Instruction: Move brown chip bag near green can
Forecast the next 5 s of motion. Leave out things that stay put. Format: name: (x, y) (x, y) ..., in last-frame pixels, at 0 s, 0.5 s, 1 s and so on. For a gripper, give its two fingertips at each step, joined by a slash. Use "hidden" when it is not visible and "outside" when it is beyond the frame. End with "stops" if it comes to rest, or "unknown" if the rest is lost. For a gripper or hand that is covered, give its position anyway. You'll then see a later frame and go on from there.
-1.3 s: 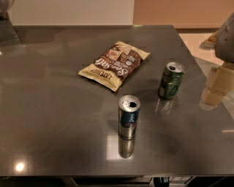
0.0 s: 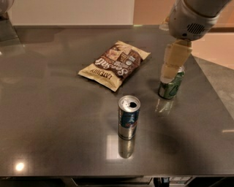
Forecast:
brown chip bag: (115, 65) (115, 65) (115, 65) (115, 65) (115, 65) (115, 65) (115, 65) (114, 64) (112, 63) (111, 62) (111, 62)
robot gripper: (165, 81)/(161, 27) (147, 76)/(144, 29) (135, 70)/(134, 31) (130, 68)/(131, 33) (128, 69)/(130, 36) (126, 75)/(128, 42) (126, 79)/(127, 46) (125, 76)/(127, 53) (126, 71)/(128, 60) (128, 66)/(129, 64) (130, 65)/(131, 63)

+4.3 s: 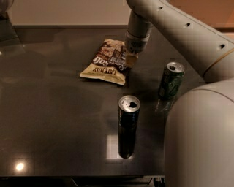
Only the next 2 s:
robot gripper: (128, 67)/(128, 64) (130, 66)/(130, 63) (132, 65)/(132, 62) (127, 73)/(128, 62) (120, 87)/(123, 50)

